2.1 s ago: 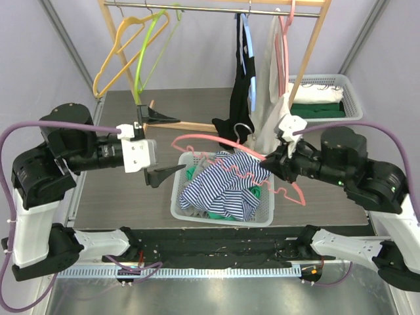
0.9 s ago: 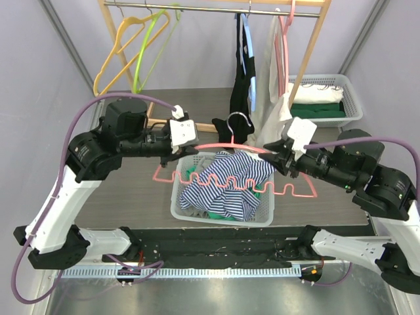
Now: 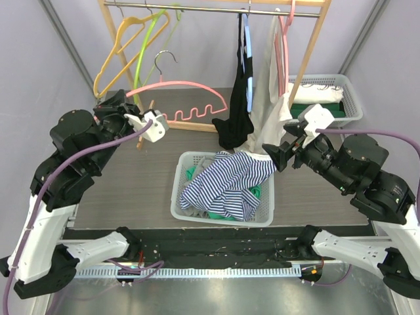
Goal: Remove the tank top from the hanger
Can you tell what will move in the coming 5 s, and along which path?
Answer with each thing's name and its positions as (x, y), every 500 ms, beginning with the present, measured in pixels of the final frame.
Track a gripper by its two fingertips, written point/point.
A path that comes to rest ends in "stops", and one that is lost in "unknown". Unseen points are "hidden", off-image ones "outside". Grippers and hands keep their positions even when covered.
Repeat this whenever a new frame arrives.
pink wavy-bar hanger: (165, 100) (173, 68) (172, 50) (170, 38) (171, 38) (174, 38) (173, 36) (173, 34) (181, 39) (183, 35) (186, 34)
blue-and-white striped tank top: (227, 186) (227, 186) (227, 186) (224, 188) (219, 191) stops
light blue hanger: (247, 59) (247, 59) (247, 56) (244, 54) (239, 53) stops
robot's left gripper: (127, 93)/(127, 94) (139, 67)/(139, 68) (144, 39)/(144, 40) (151, 29)/(152, 30) (152, 33)/(153, 34) (158, 31)/(158, 31) (158, 30)/(158, 30) (157, 27)/(158, 28) (165, 35)/(166, 35) (155, 34)/(166, 56) (143, 44)/(169, 67)
robot's right gripper: (262, 144)/(282, 126) (256, 157)/(275, 145) (252, 168)/(268, 162) (238, 178)/(247, 174) (213, 199)/(218, 194) (212, 194)/(217, 190) (213, 196)/(217, 192) (213, 197)/(216, 194) (214, 196)/(217, 193) (212, 184)/(222, 175) (289, 132)/(299, 131)

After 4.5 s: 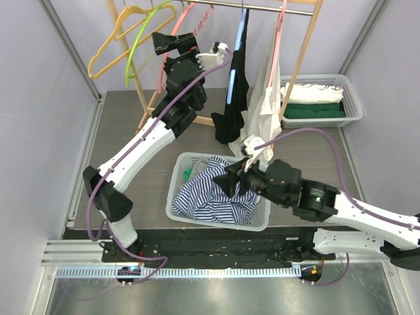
pink wavy-bar hanger: (183, 34) (187, 34) (189, 34) (185, 36) (189, 37) (185, 36) (183, 37) (186, 46) (189, 55) (192, 57) (190, 58)
light blue hanger: (236, 53) (236, 53) (236, 53) (236, 53) (236, 53) (236, 54) (235, 56) (235, 58) (239, 60) stops
black tank top: (234, 96) (234, 96) (234, 96) (234, 96) (234, 96) (233, 97) (233, 98) (233, 101) (234, 105) stops
wooden clothes rack: (214, 61) (214, 61) (214, 61) (214, 61) (214, 61) (215, 62) (215, 63) (210, 67) (208, 69) stops
robot's left gripper: (156, 35)/(168, 57) (140, 46)/(168, 68) (158, 72)/(184, 96) (160, 79)/(185, 104) (166, 83)/(190, 107) (167, 83)/(191, 107) (167, 82)/(191, 105) (165, 81)/(190, 104) (187, 67)/(215, 88) (202, 45)/(235, 61) (190, 63)/(221, 79)
robot's right gripper: (214, 179)/(224, 169) (298, 129)/(309, 129) (299, 107)/(318, 111) (296, 102)/(310, 107) (286, 96)/(300, 100) (287, 96)/(289, 96) (289, 100)/(292, 100) (289, 94)/(292, 94) (273, 113)/(286, 114) (289, 110)/(305, 114) (312, 43)/(337, 49)

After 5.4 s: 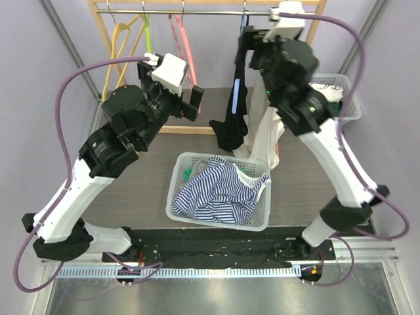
pink wavy-bar hanger: (187, 58) (190, 59) (193, 60) (195, 60) (195, 60) (185, 64) (190, 64) (186, 64) (188, 64) (185, 62) (182, 59)
light blue hanger: (240, 60) (242, 60) (245, 59) (246, 57) (245, 55) (250, 62) (246, 67) (243, 83) (244, 95) stops
black tank top: (234, 105) (235, 103) (236, 100) (236, 97) (235, 92) (237, 97) (236, 102) (235, 110) (237, 115) (239, 121) (241, 127)
robot's left gripper: (170, 72)/(202, 89) (162, 80)/(193, 98) (140, 86)/(170, 102) (154, 117)/(178, 133) (168, 129)/(174, 131) (164, 130)/(178, 136) (160, 133)/(177, 141) (157, 131)/(174, 139) (156, 134)/(172, 143) (162, 144)/(176, 159) (146, 133)/(159, 157)
robot's right gripper: (242, 38)/(272, 36) (231, 53)/(251, 50) (246, 65)/(250, 65) (249, 65)/(253, 65) (247, 58)/(251, 57) (253, 63)/(257, 62) (248, 74)/(251, 74) (243, 85)/(246, 84) (267, 106)/(270, 105) (268, 143)/(270, 140) (284, 142)/(285, 138)

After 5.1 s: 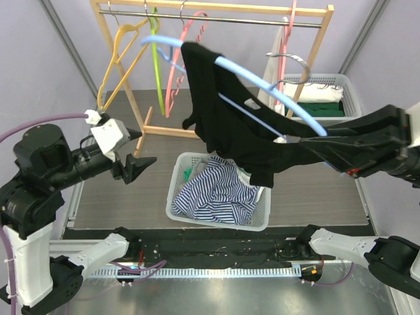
light blue hanger: (244, 93) (236, 95) (234, 125) (231, 160) (221, 169) (215, 172) (211, 171) (207, 170) (203, 158) (197, 141) (196, 140)
black tank top: (241, 128) (229, 135) (227, 157) (227, 181) (224, 185) (222, 186) (220, 186) (217, 185) (215, 177) (212, 165) (211, 165)
robot's left gripper: (145, 133)/(159, 156) (150, 135)/(164, 154) (143, 133)/(162, 155) (162, 157)/(171, 186) (174, 149)/(180, 174) (178, 171)/(178, 177) (180, 166)/(180, 170) (181, 165)/(182, 169) (175, 138)/(177, 142) (171, 135)/(173, 138) (171, 138)/(172, 142)
robot's right gripper: (296, 134)/(297, 130) (286, 119)/(287, 114) (255, 146)/(256, 142) (246, 167)/(247, 164) (243, 173)/(244, 170) (238, 175)/(238, 172) (241, 169)/(242, 166) (248, 156)/(259, 139) (260, 152)/(272, 136) (250, 141)/(266, 137) (246, 135)/(260, 133)

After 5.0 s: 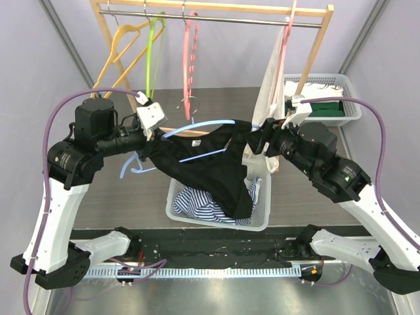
light blue hanger: (196, 140) (196, 142) (196, 142) (196, 143) (194, 146) (192, 148) (190, 146) (189, 142) (191, 139) (205, 145) (205, 161)
black tank top: (211, 165) (211, 166) (211, 166) (213, 165) (217, 164) (218, 165) (215, 168) (212, 168) (209, 170) (211, 173) (209, 176)
robot's left gripper: (171, 138)/(172, 142) (171, 139)/(172, 143) (171, 140)/(173, 143) (171, 141)/(173, 144) (170, 142)/(172, 146) (168, 144)/(170, 148) (165, 139)/(167, 142) (164, 135)/(166, 138) (165, 131)/(167, 134) (185, 135)/(186, 139) (185, 148)/(185, 152)
robot's right gripper: (246, 135)/(260, 133) (246, 134)/(259, 132) (238, 137)/(246, 136) (245, 131)/(245, 131) (282, 126)/(282, 126) (283, 142)/(283, 142) (270, 160)/(270, 160) (266, 165)/(266, 165) (250, 176)/(265, 172) (261, 155)/(272, 135) (234, 157)/(243, 136)

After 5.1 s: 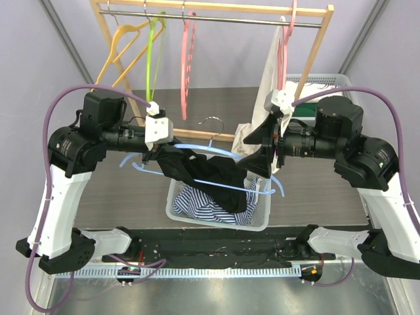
light blue hanger: (205, 165) (219, 157) (233, 148) (245, 141) (252, 145) (253, 150) (253, 153) (255, 157) (280, 150) (284, 124) (281, 97)
black tank top: (209, 177) (211, 173) (214, 169) (216, 166) (218, 168) (219, 171) (219, 173) (219, 177) (219, 180) (216, 185) (213, 190)
robot's left gripper: (185, 148)/(185, 152) (185, 144)/(185, 149) (186, 120)/(191, 150) (180, 112)/(194, 137) (201, 123)/(215, 143) (214, 130)/(226, 147) (217, 135)/(217, 135) (208, 129)/(216, 140) (200, 146)/(213, 168) (209, 185)/(209, 207) (200, 210)/(192, 232)
robot's right gripper: (237, 163)/(244, 141) (237, 173)/(240, 160) (248, 163)/(249, 161) (273, 147)/(274, 145) (276, 148)/(278, 146) (272, 154)/(274, 152) (273, 158)/(275, 156) (275, 163)/(276, 162) (303, 162)/(305, 161) (292, 151)/(294, 149) (289, 106)/(292, 105)

